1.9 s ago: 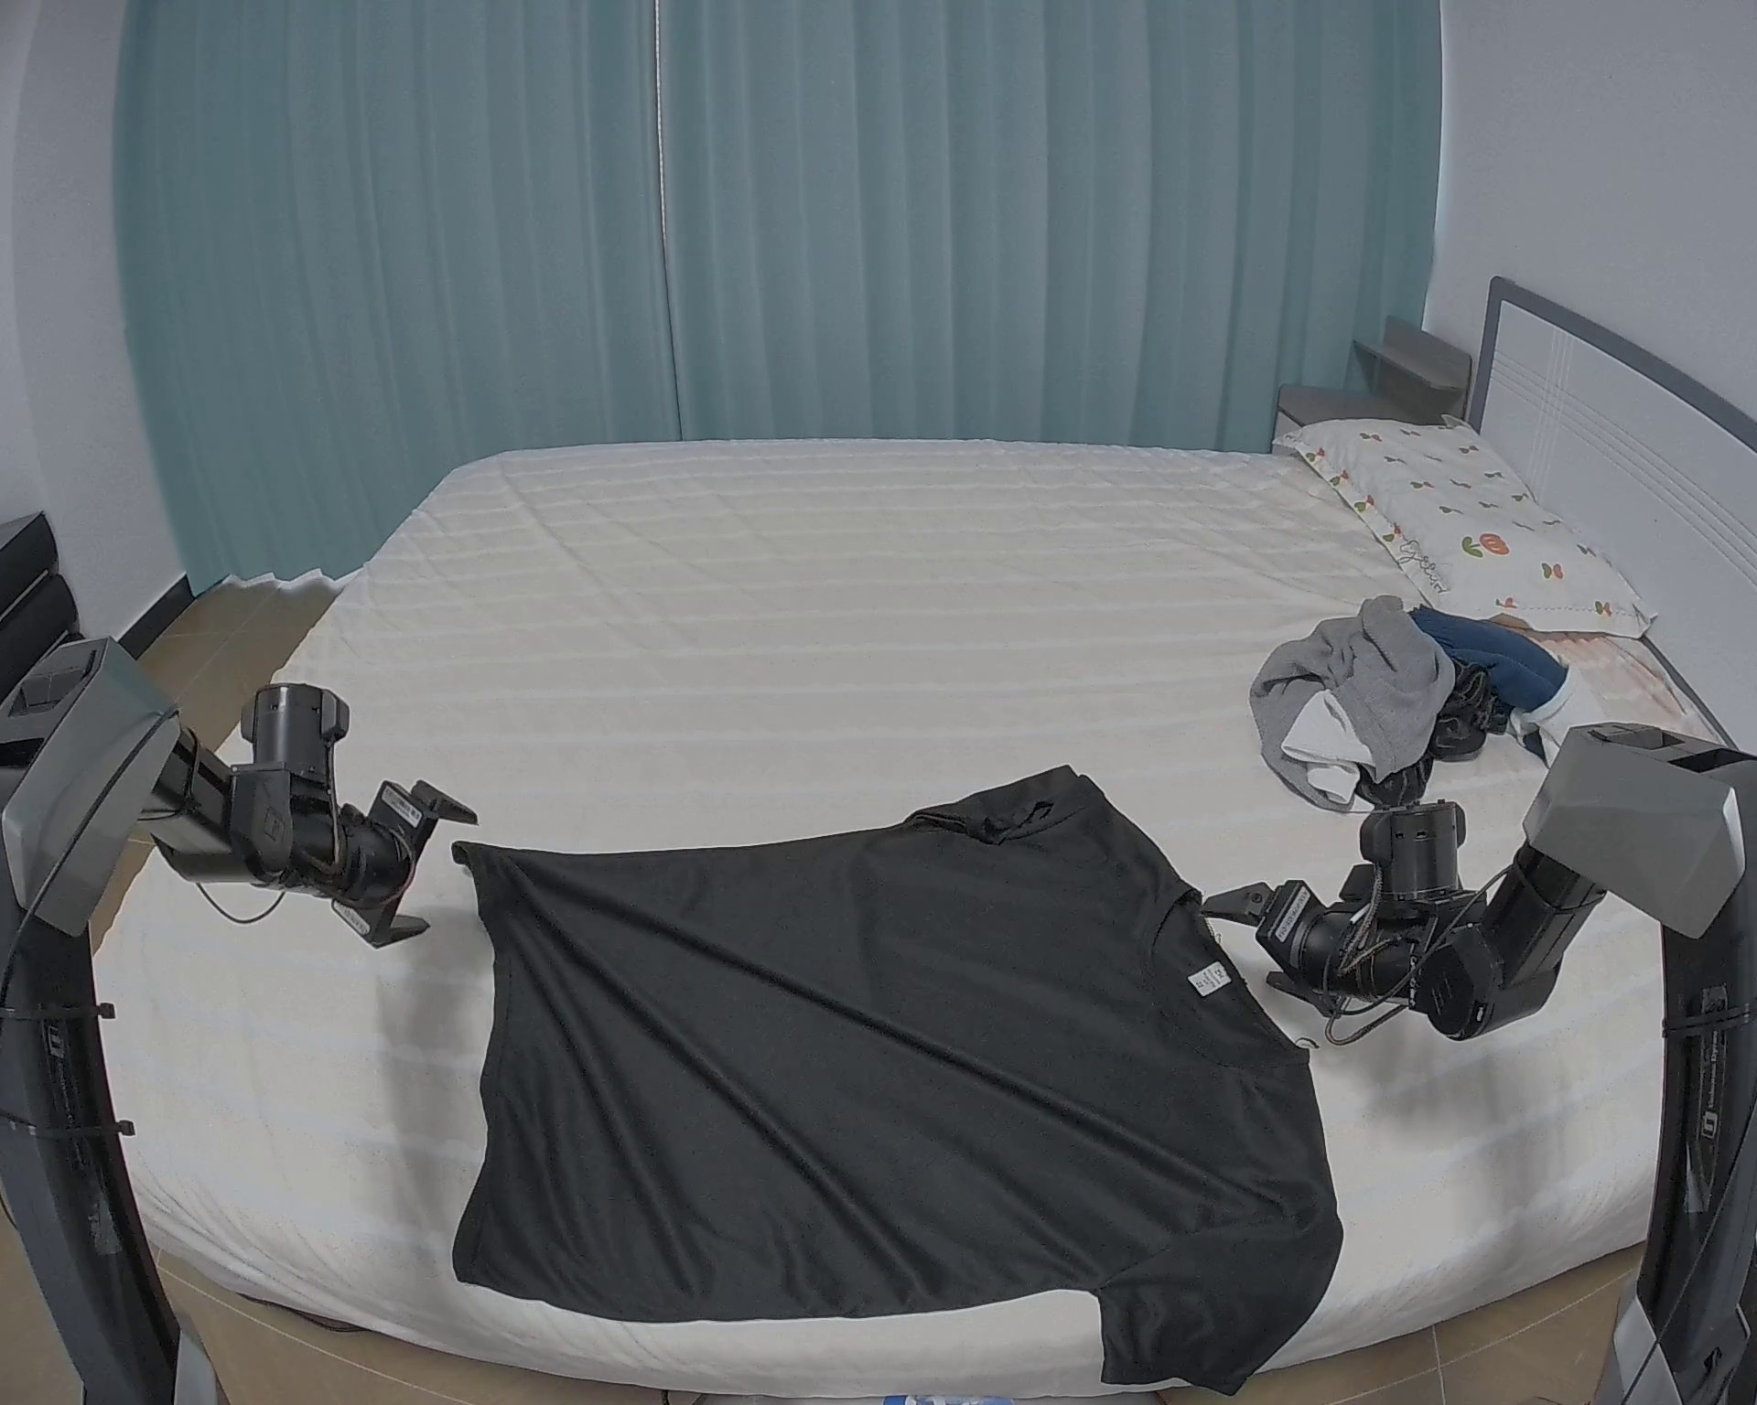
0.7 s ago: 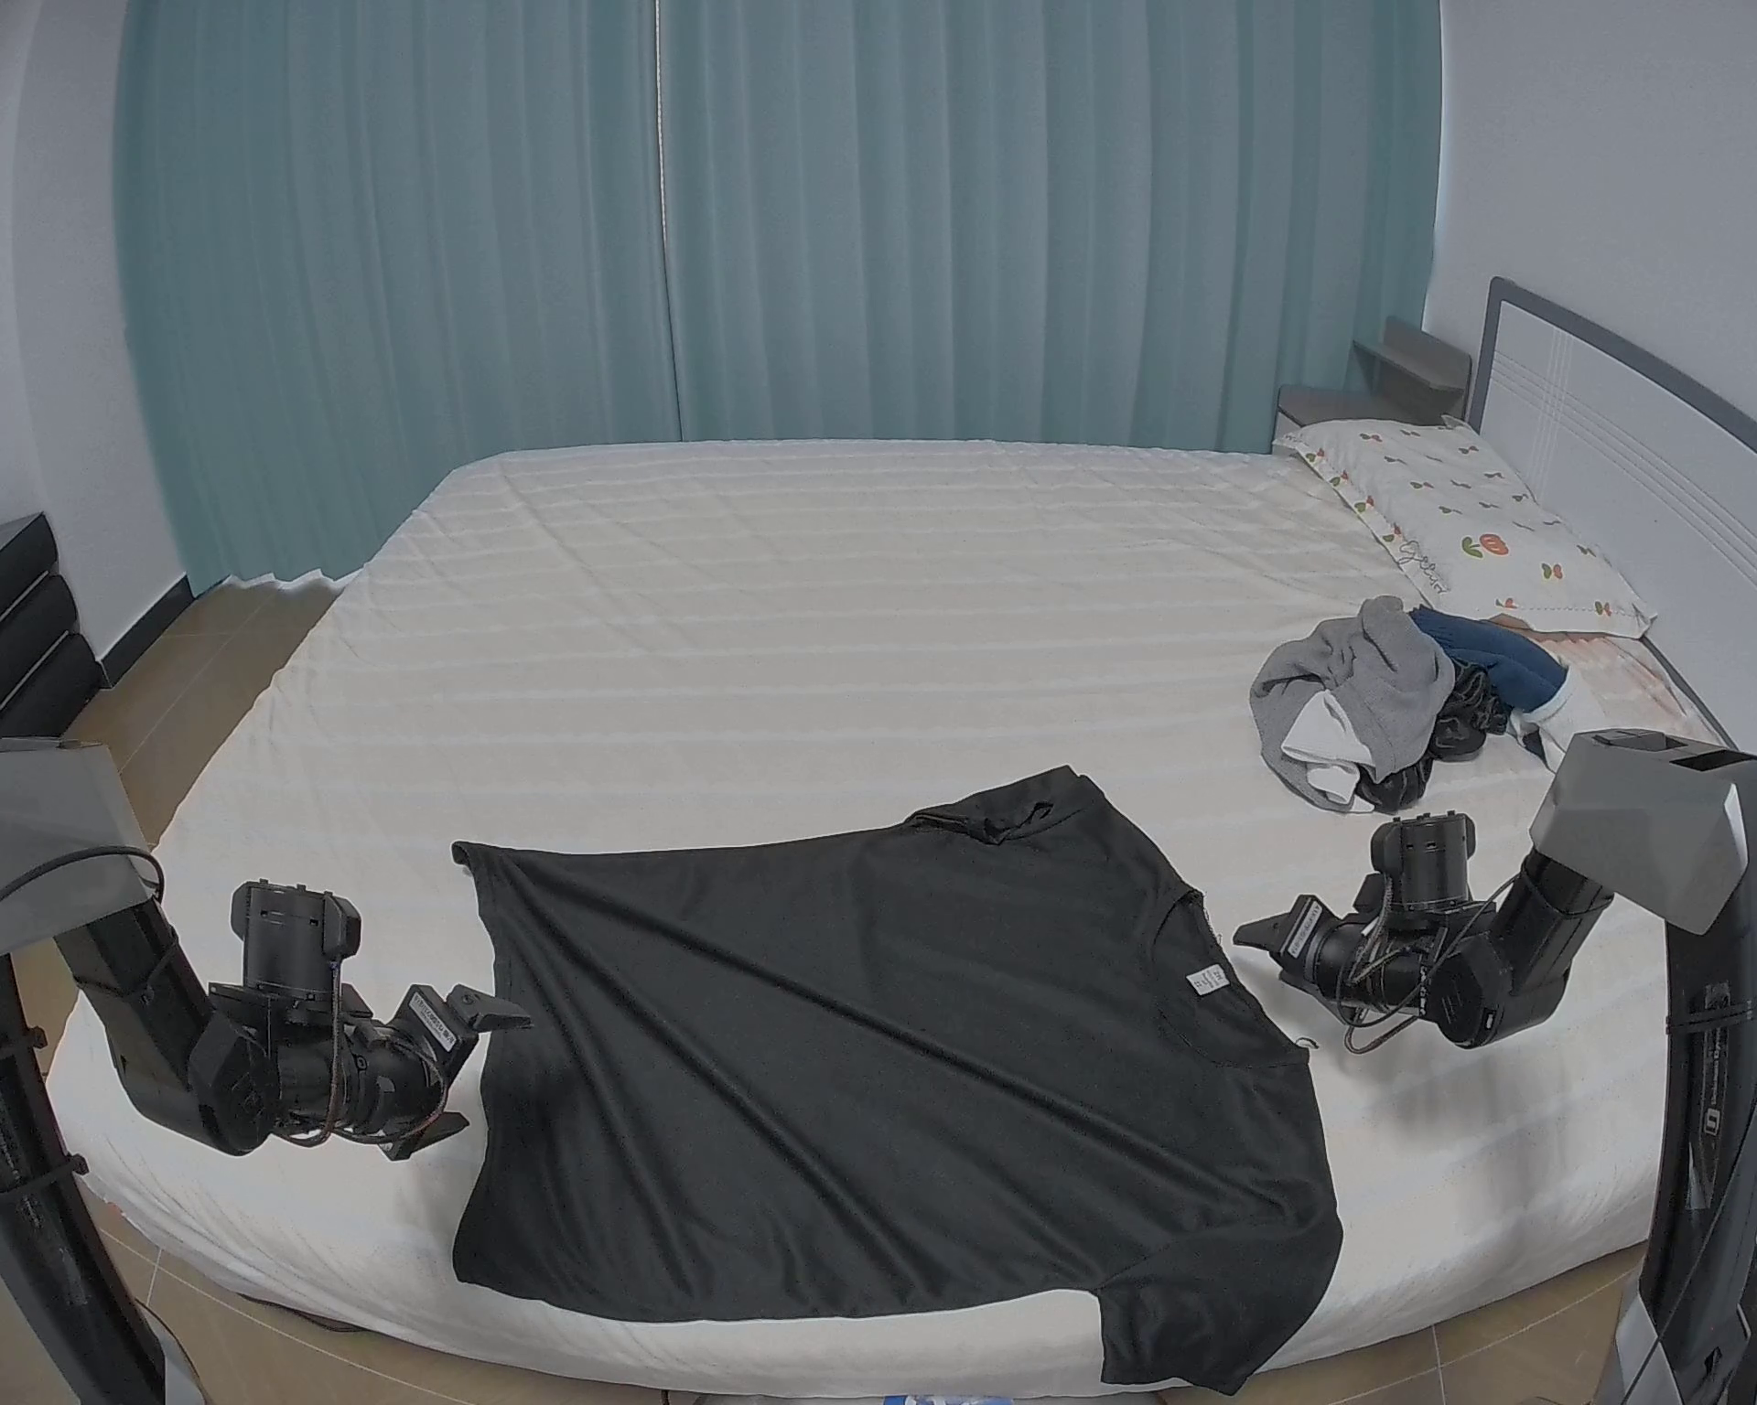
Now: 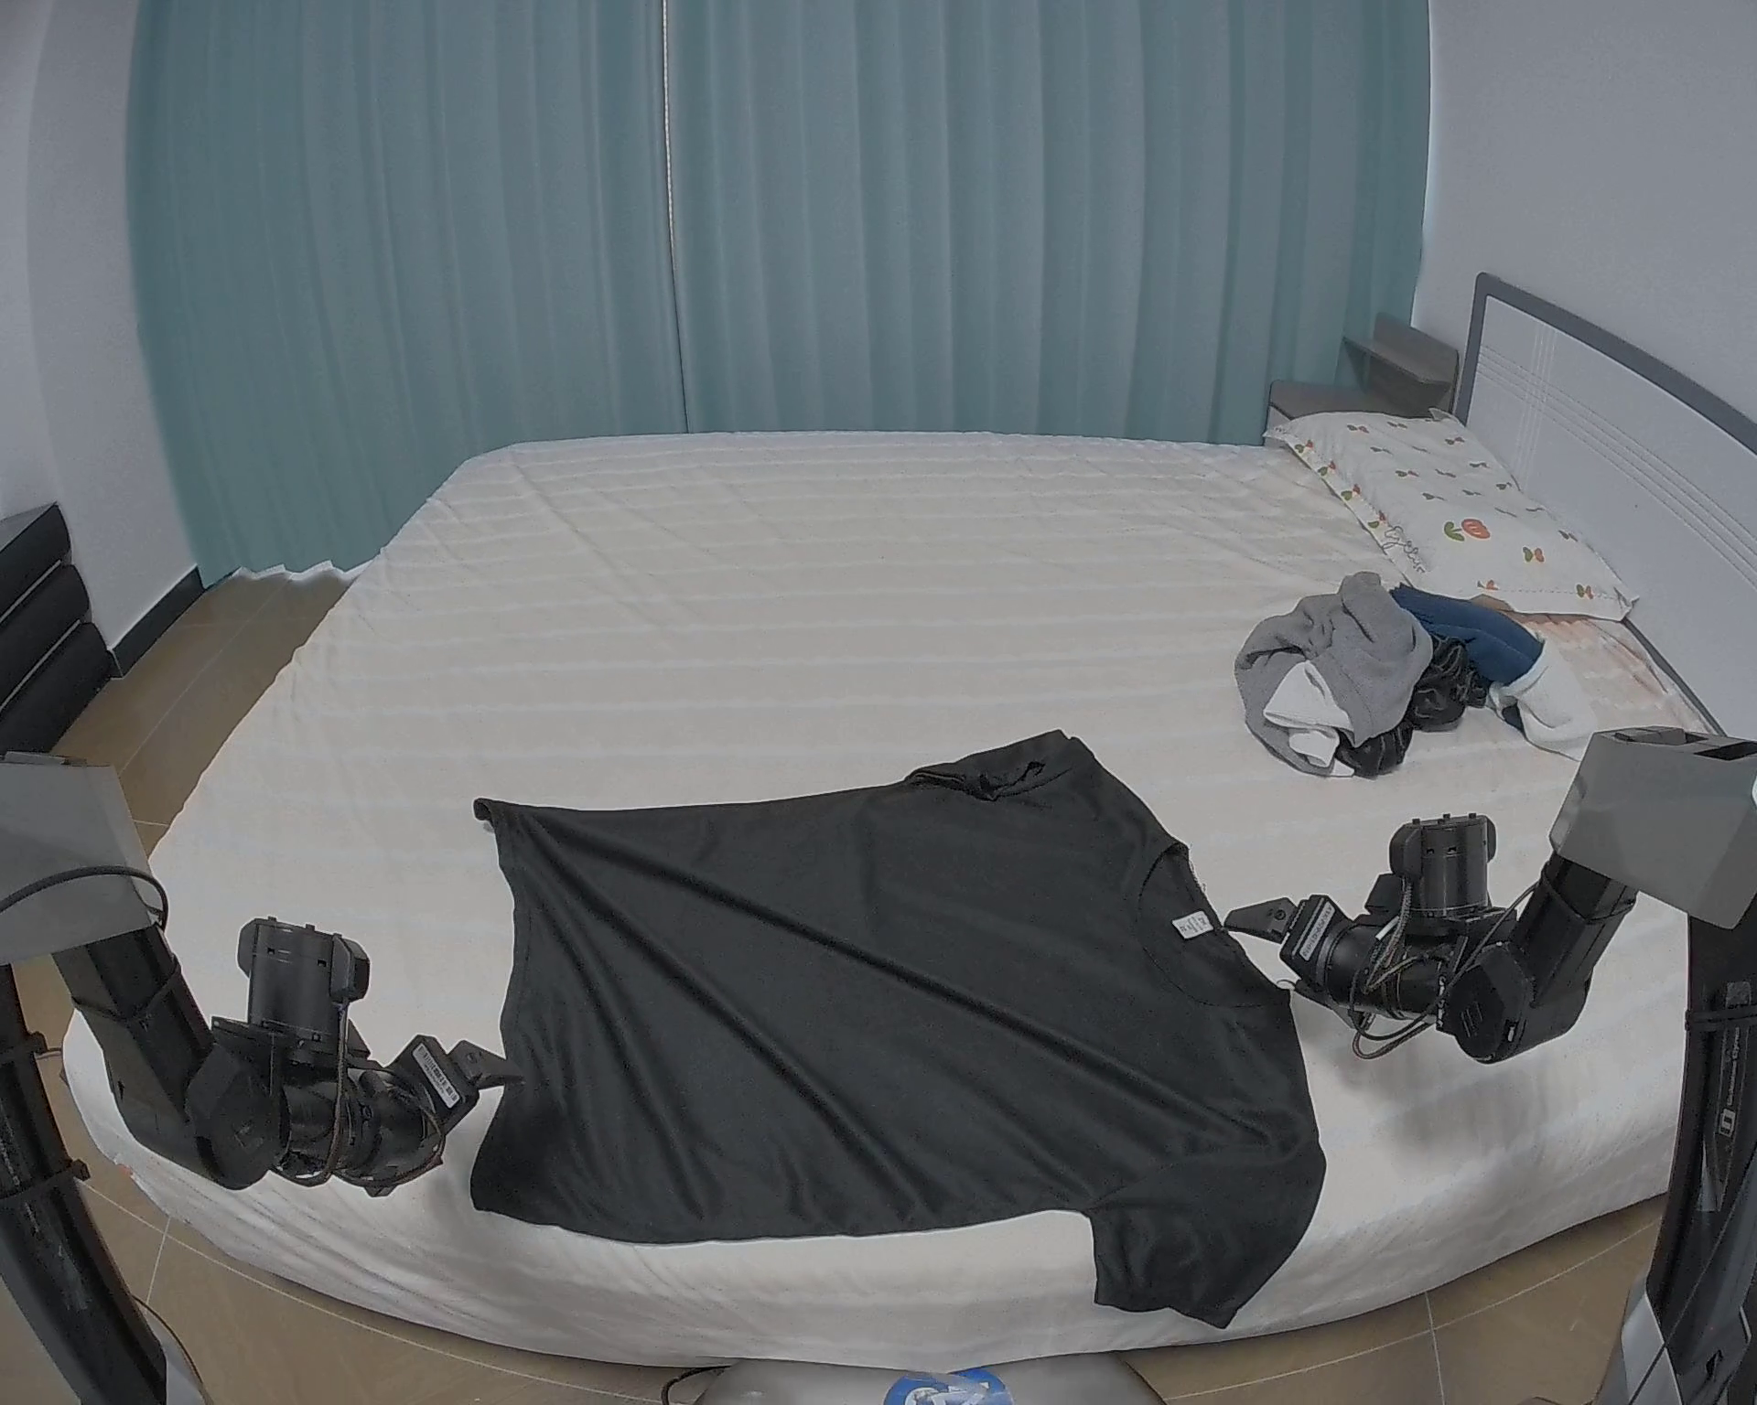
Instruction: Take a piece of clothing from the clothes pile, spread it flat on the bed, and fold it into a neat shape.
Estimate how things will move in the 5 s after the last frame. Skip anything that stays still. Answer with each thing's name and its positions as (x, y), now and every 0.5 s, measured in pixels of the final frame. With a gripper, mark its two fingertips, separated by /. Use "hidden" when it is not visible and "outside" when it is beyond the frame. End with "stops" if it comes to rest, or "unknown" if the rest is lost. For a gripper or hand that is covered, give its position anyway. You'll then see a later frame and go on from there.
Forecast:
black T-shirt: (917, 1015) (917, 1000) (917, 999) (904, 999) (882, 999) (868, 999) (863, 999) (867, 1002) stops
robot's left gripper: (438, 1151)/(516, 1073) (458, 1169)/(544, 1099) (502, 1161)/(509, 1156) (439, 1169)/(445, 1167) (380, 1160)/(386, 1158) (358, 1181)/(364, 1179) (353, 1182)/(359, 1181) (347, 1181)/(354, 1179) (348, 1190)/(364, 1185) (344, 1177)/(444, 1132) (366, 1132)/(451, 1058)
robot's right gripper: (1235, 909)/(1301, 973) (1234, 907)/(1300, 971) (1233, 907)/(1299, 971) (1234, 917)/(1301, 980) (1227, 940)/(1297, 999) (1192, 1027)/(1274, 1064) (1208, 1075)/(1252, 1085) (1264, 1135)/(1269, 1135) (1270, 1137)/(1299, 1137) (1221, 1083)/(1313, 1103) (1215, 1012)/(1297, 1053)

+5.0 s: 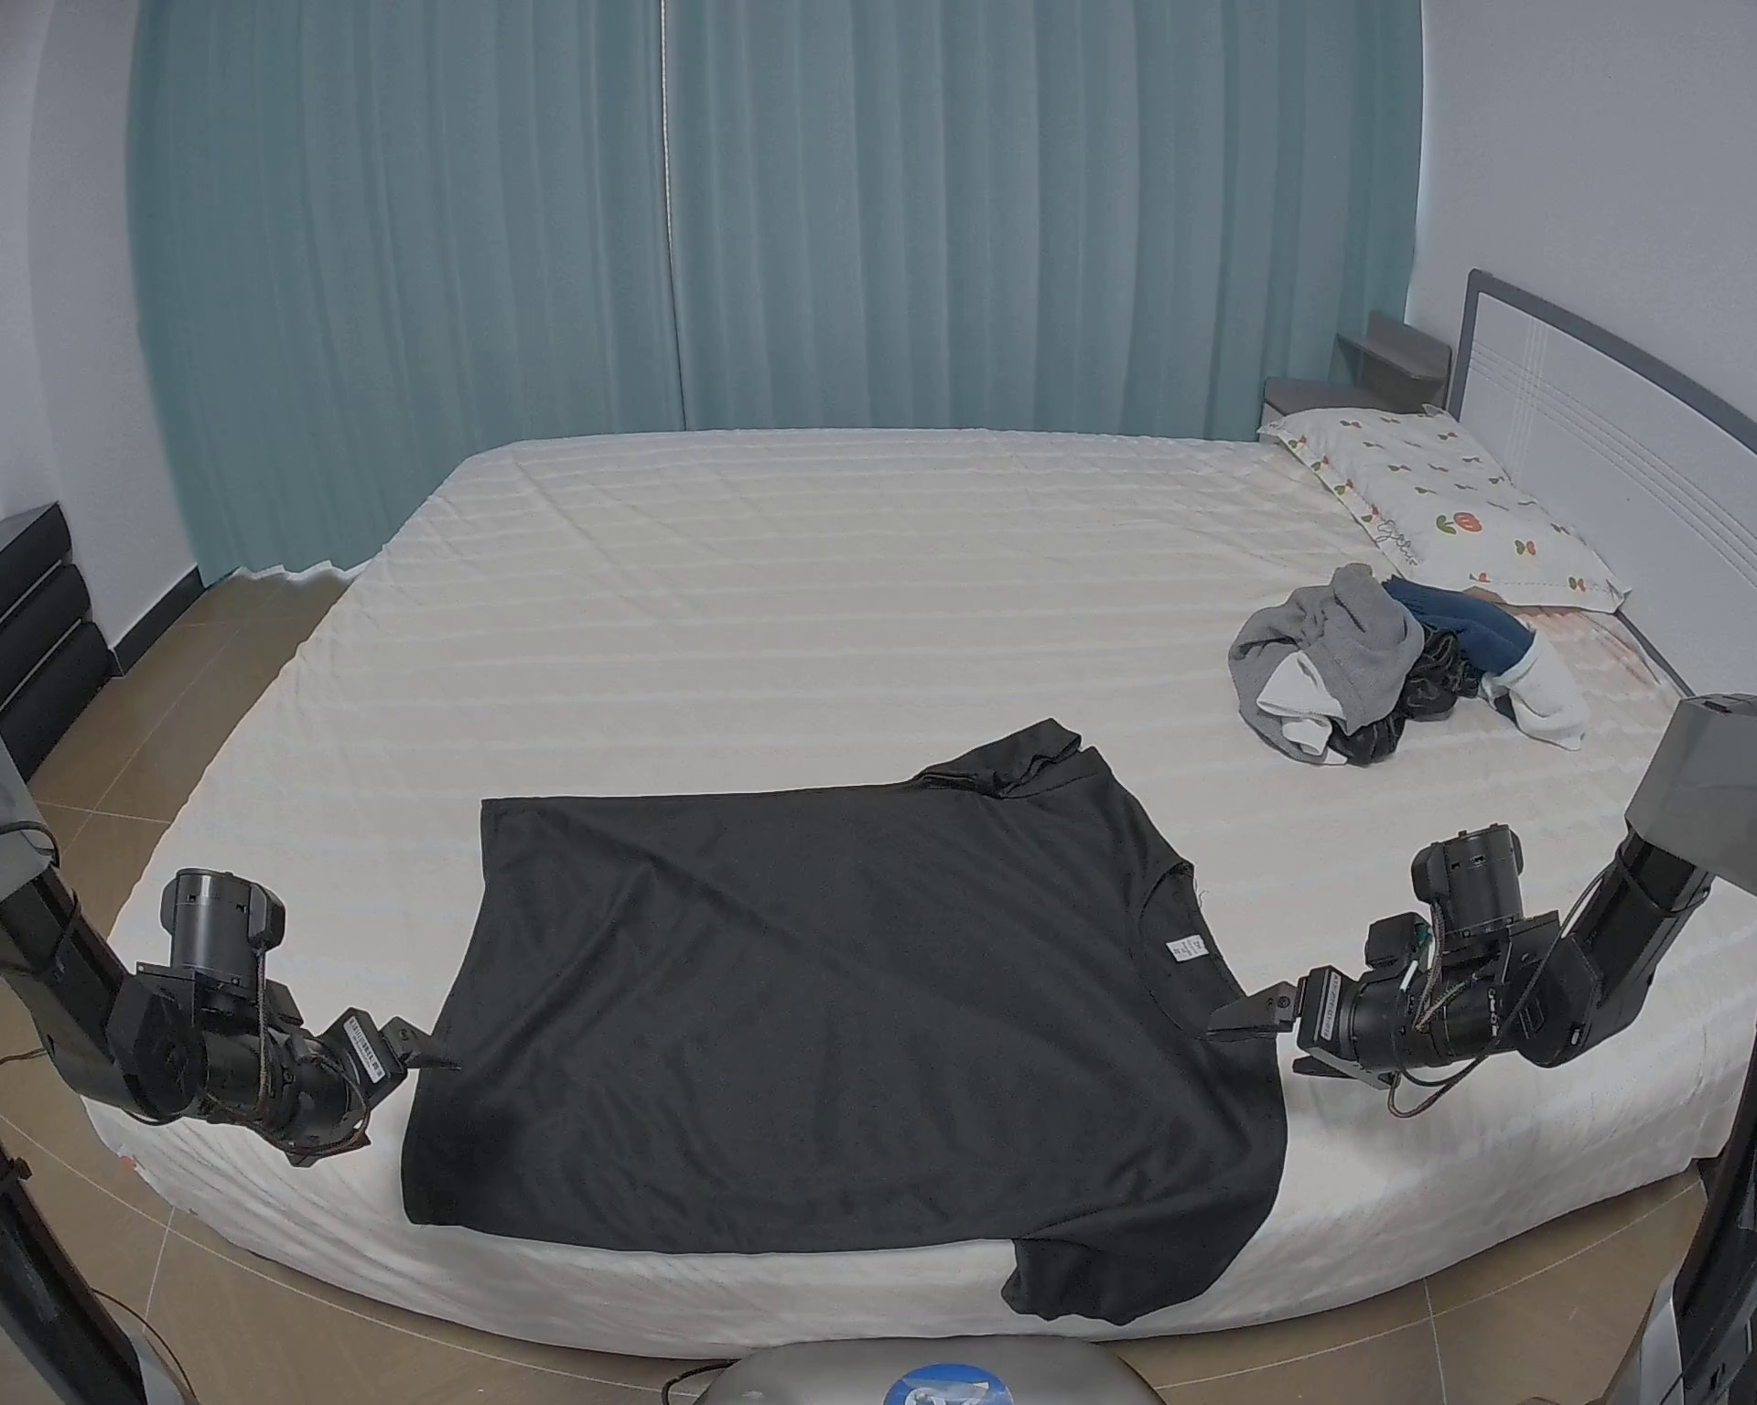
black T-shirt: (868, 1015) (904, 1034) (923, 1067) (920, 1100) stops
robot's left gripper: (366, 1132)/(451, 1058) (377, 1128)/(457, 1049) (413, 1125)/(487, 1035) (431, 1105)/(493, 1004) stops
robot's right gripper: (1215, 1012)/(1297, 1053) (1213, 955)/(1287, 1014) (1161, 870)/(1227, 949) (1078, 772)/(1153, 848) (1033, 815)/(1108, 881) (1009, 788)/(1085, 854) (1001, 786)/(1074, 849) (988, 726)/(1049, 786) (999, 704)/(1058, 759) (1140, 687)/(1199, 751) (1104, 700)/(1166, 765)

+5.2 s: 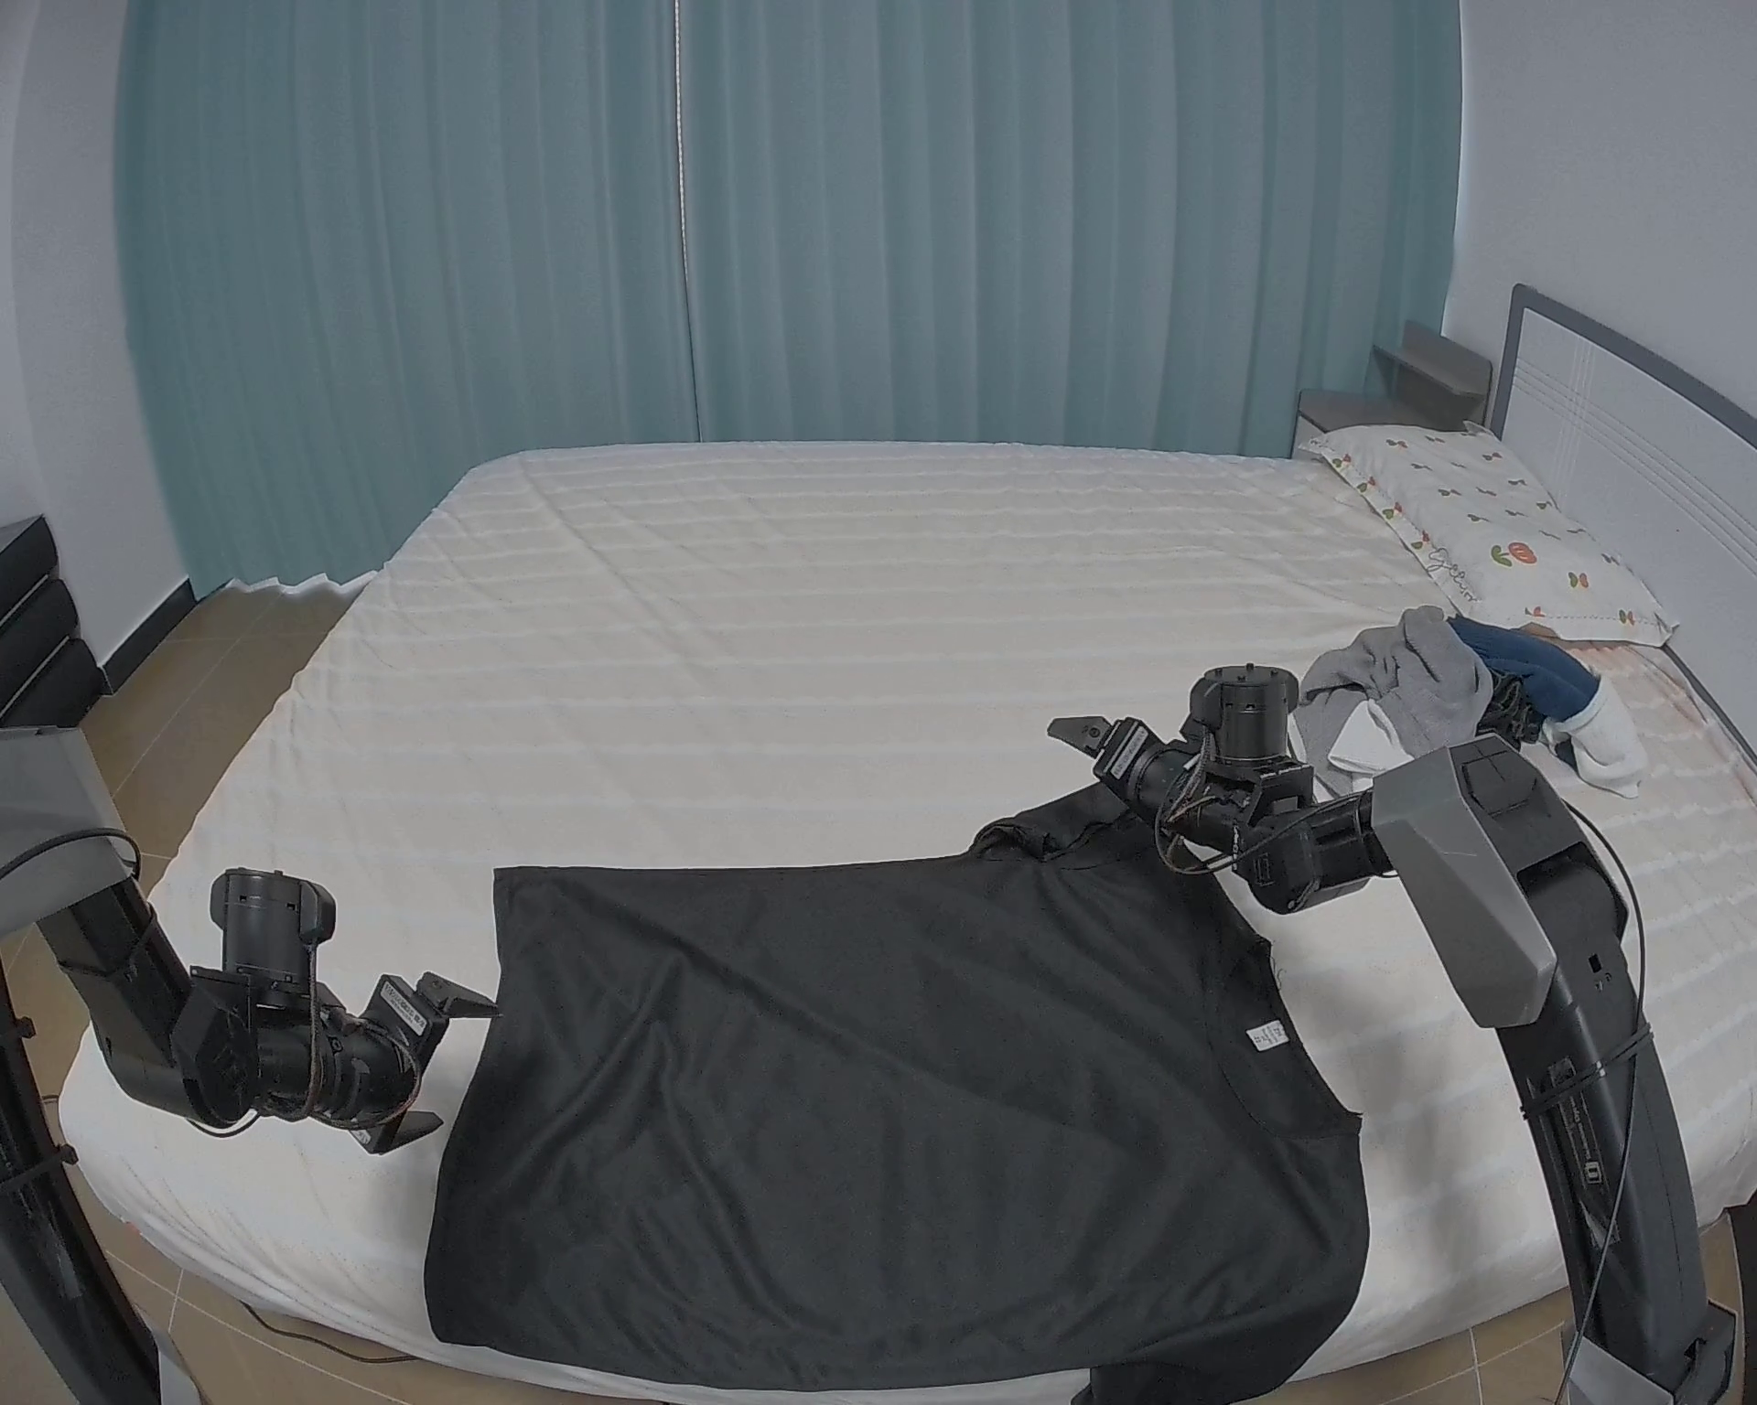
black T-shirt: (912, 1117) (887, 1125) (887, 1120) (887, 1114) (887, 1114) (887, 1114) (887, 1084) (887, 1034) (887, 1020) stops
robot's left gripper: (440, 1115)/(493, 1009) (440, 1114)/(493, 1007) (440, 1113)/(492, 1007) (440, 1113)/(493, 1007) (440, 1114)/(493, 1008) (440, 1115)/(493, 1008) (441, 1117)/(494, 1011) (436, 1130)/(499, 1031) (409, 1138)/(503, 1105) (416, 1179)/(509, 1175) (425, 1168)/(520, 1169)
robot's right gripper: (1075, 713)/(1140, 776) (1028, 751)/(1097, 816) (976, 784)/(1050, 849) (956, 790)/(1027, 850) (976, 791)/(985, 797) (983, 756)/(997, 764) (1021, 769)/(1094, 822) (1128, 889)/(1194, 963) (1204, 956)/(1263, 1018) (1205, 974)/(1263, 1034) (1202, 973)/(1259, 1031)

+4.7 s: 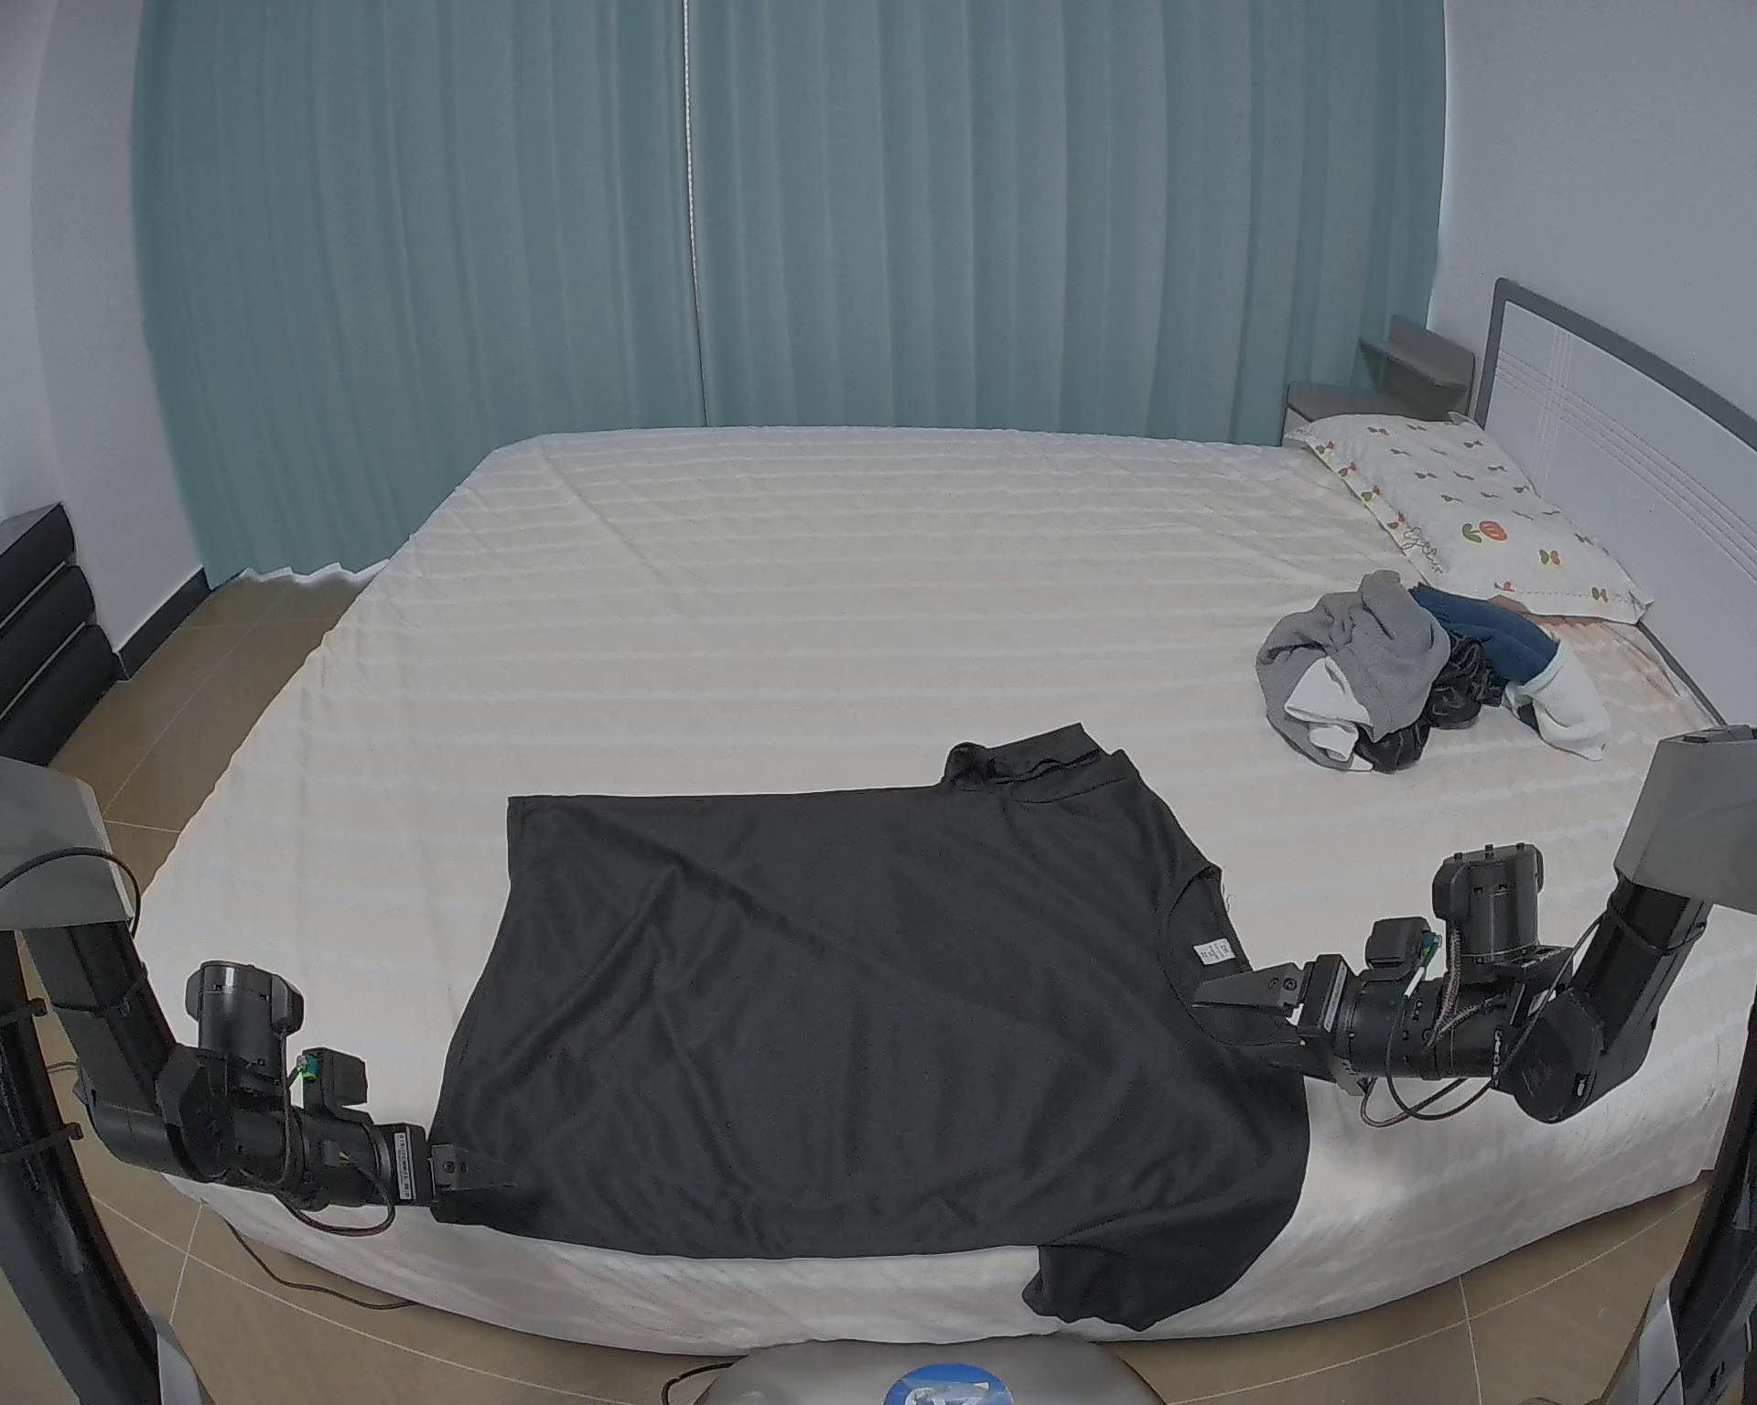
robot's left gripper: (419, 1175)/(511, 1172) (425, 1163)/(521, 1166) (442, 1175)/(539, 1181) (473, 1189)/(504, 1189) (481, 1179)/(487, 1178) (476, 1130)/(480, 1127) (473, 1106)/(477, 1103) (470, 1090)/(473, 1086) stops
robot's right gripper: (1203, 981)/(1262, 1040) (1200, 977)/(1258, 1035) (1199, 978)/(1257, 1035) (1200, 977)/(1256, 1035) (1209, 985)/(1268, 1043) (1247, 1021)/(1323, 1067) (1238, 1038)/(1306, 1074) (1265, 947)/(1268, 951) (1238, 911)/(1290, 966) (1236, 1023)/(1307, 1052) (1198, 1143)/(1278, 1145)

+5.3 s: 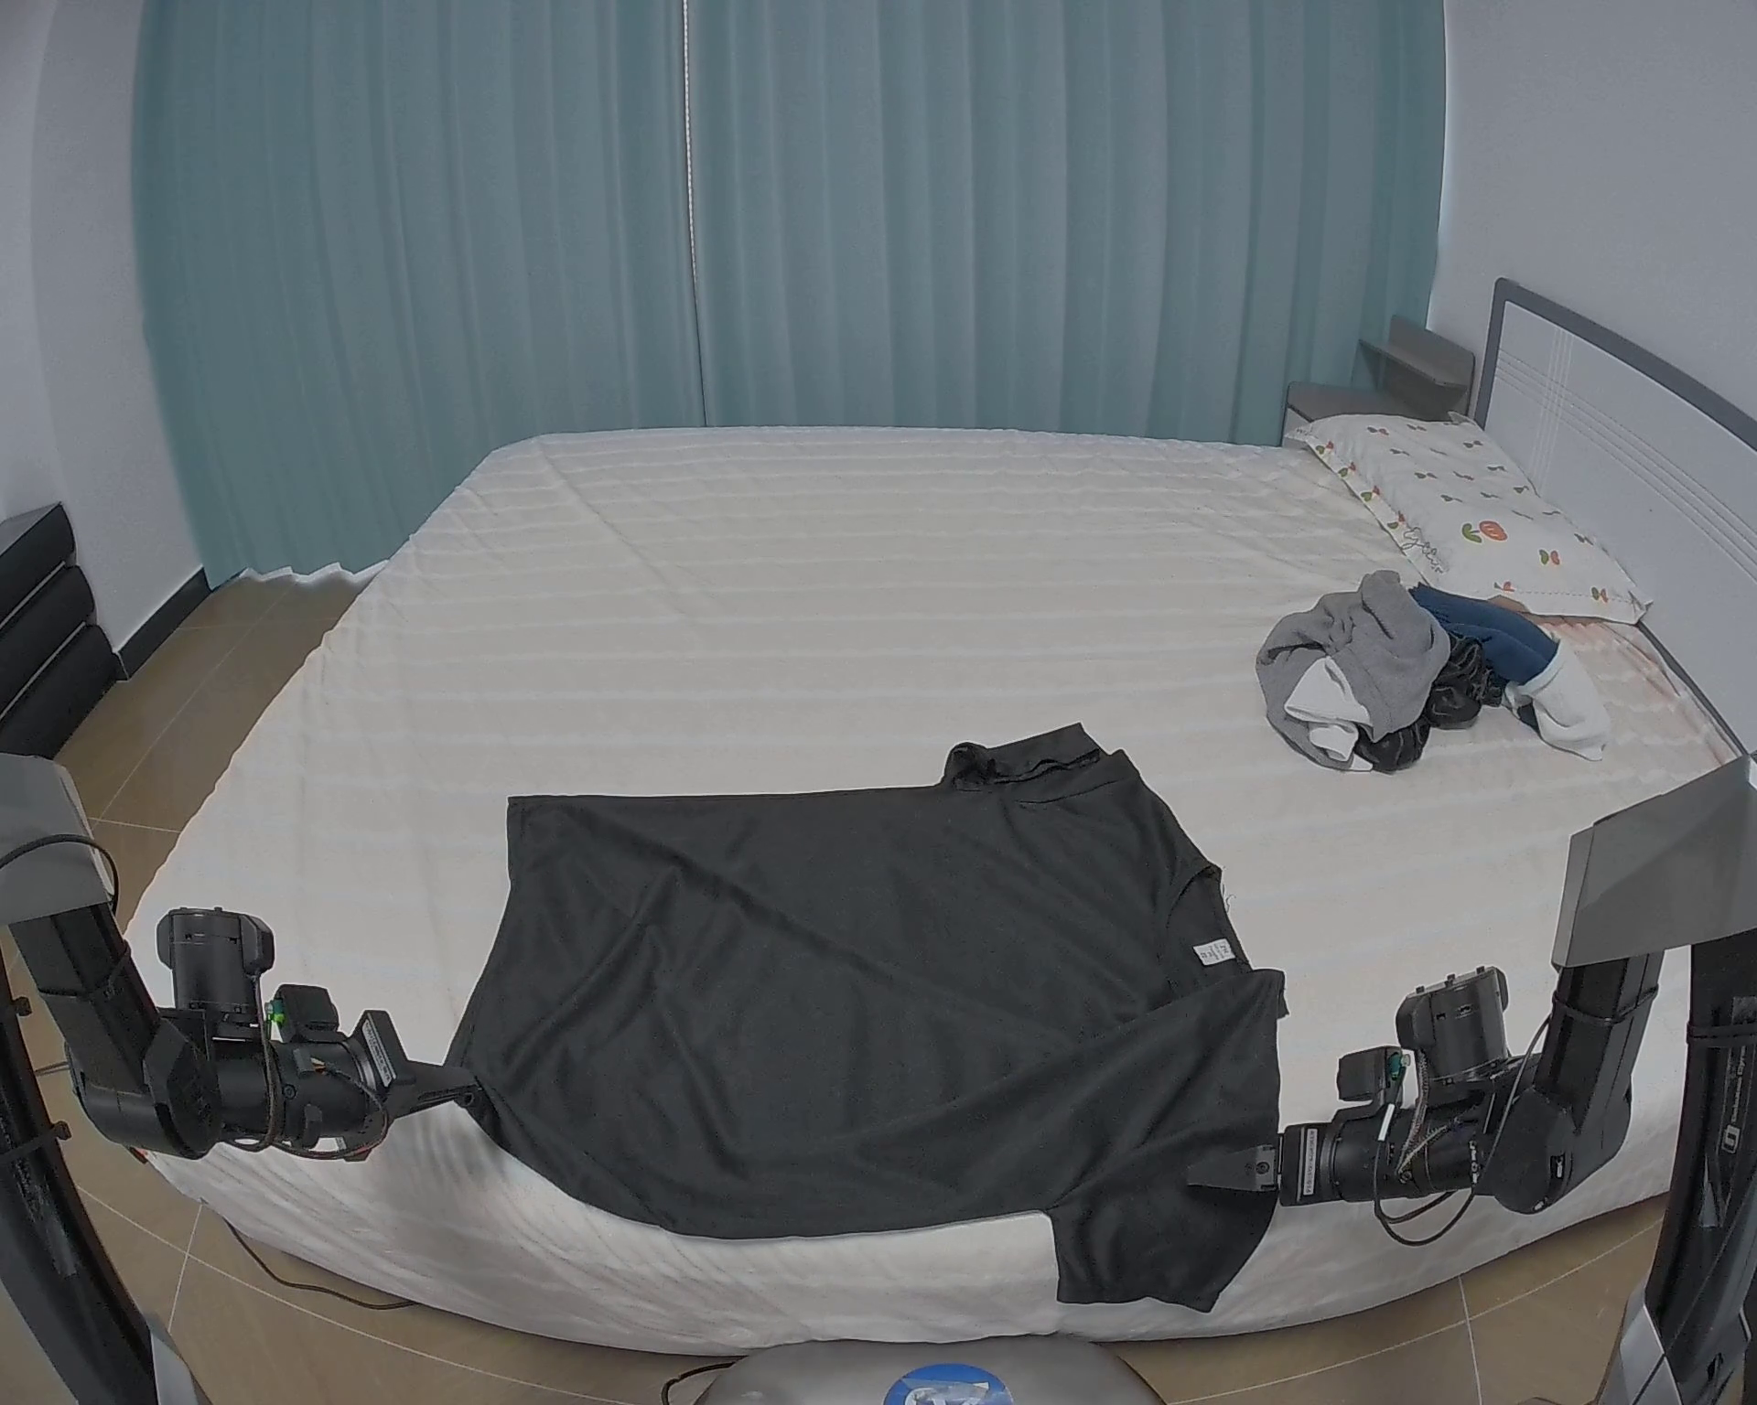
black T-shirt: (889, 1002) (889, 1002) (891, 1000) (897, 999) (894, 1005) (889, 1024) (888, 1049) (885, 1089) (888, 1104) (895, 1066) (896, 1045)
robot's left gripper: (470, 1081)/(473, 1078) (469, 1081)/(472, 1077) (467, 1077)/(470, 1073) (436, 1044)/(439, 1040) (418, 1123)/(422, 1120) (387, 1149)/(391, 1147) (371, 1185)/(375, 1184) (372, 1266)/(377, 1266) (362, 1288)/(367, 1289) (373, 1172)/(377, 1168) (382, 1069)/(384, 1063)
robot's right gripper: (1195, 1159)/(1280, 1155) (1194, 1161)/(1267, 1158) (1257, 1164)/(1262, 1164) (1281, 1168)/(1285, 1168) (1306, 1200)/(1310, 1199) (1310, 1250)/(1314, 1250) (1329, 1260)/(1333, 1258) (1356, 1276)/(1361, 1275) (1363, 1269)/(1367, 1267) (1354, 1172)/(1358, 1172) (1324, 1063)/(1327, 1064)

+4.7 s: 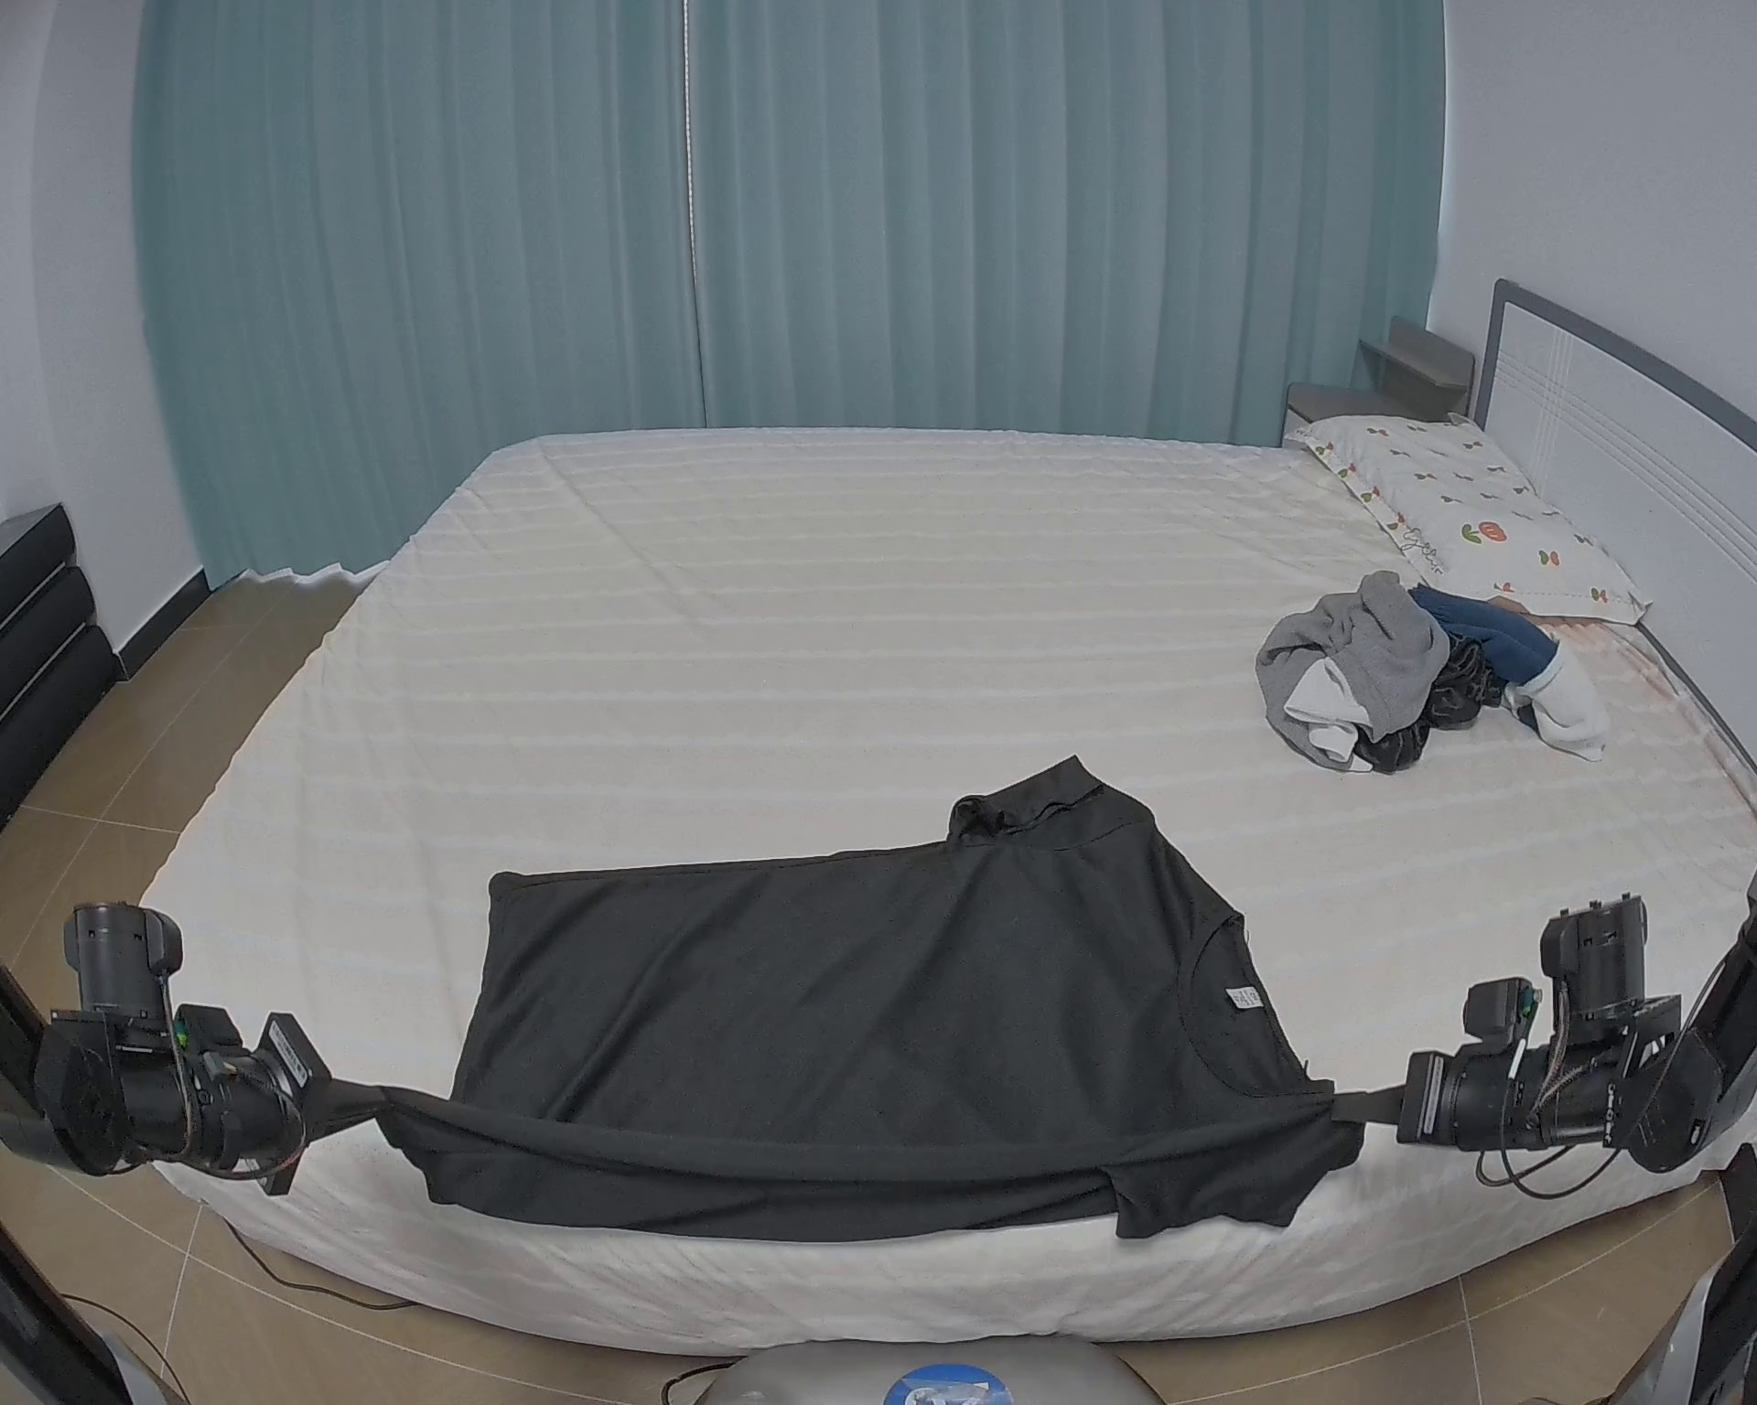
robot's left gripper: (381, 1106)/(384, 1100) (380, 1067)/(383, 1061) (387, 1048)/(389, 1042) (407, 1050)/(409, 1044) (426, 1030)/(429, 1024) (433, 1035)/(436, 1030) (433, 1044)/(437, 1039) (404, 1071)/(408, 1067) (397, 1118)/(402, 1115) (374, 1202)/(380, 1202) (397, 1125)/(403, 1122)
robot's right gripper: (1341, 1099)/(1345, 1100) (1329, 1056)/(1333, 1058) (1325, 1015)/(1328, 1018) (1296, 1022)/(1300, 1024) (1261, 977)/(1263, 980) (1251, 999)/(1255, 1001) (1291, 996)/(1294, 999) (1314, 1000)/(1317, 1003) (1355, 1091)/(1358, 1093) (1380, 1220)/(1384, 1220) (1367, 1093)/(1371, 1094)

